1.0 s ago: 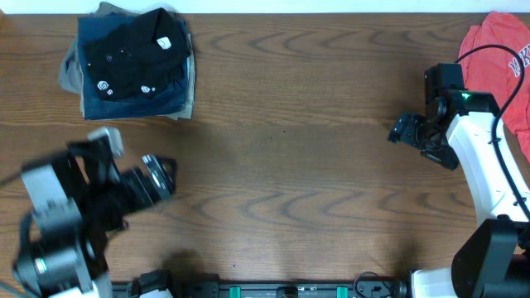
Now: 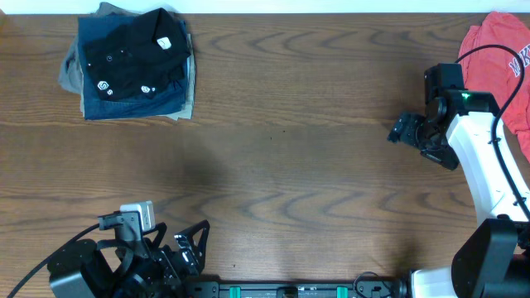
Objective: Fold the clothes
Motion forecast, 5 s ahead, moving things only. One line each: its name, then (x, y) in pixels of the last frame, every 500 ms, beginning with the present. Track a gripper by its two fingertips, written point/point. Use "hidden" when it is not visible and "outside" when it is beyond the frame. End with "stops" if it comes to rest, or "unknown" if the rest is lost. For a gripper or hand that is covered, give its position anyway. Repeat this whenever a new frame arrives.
robot's left gripper: (165, 224)/(206, 224) (169, 176)/(212, 194) (154, 160)/(199, 169) (150, 165)/(193, 168) stops
robot's right gripper: (400, 139)/(439, 158) (400, 139)/(439, 158) (400, 139)/(439, 158) (400, 139)/(439, 158) (400, 139)/(439, 158) (400, 139)/(439, 158) (400, 138)/(439, 158) (419, 121)/(462, 146) (405, 141)/(442, 156) (396, 163)/(434, 166) (385, 163)/(422, 162)

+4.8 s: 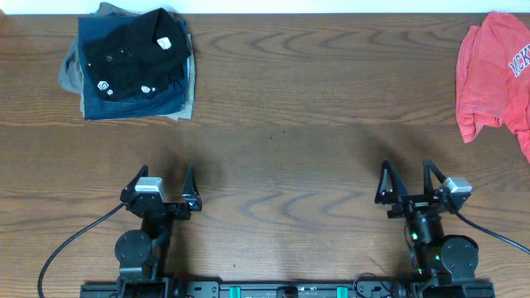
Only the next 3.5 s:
robot's right gripper: (389, 162)/(426, 162) (380, 167)/(419, 165) stops

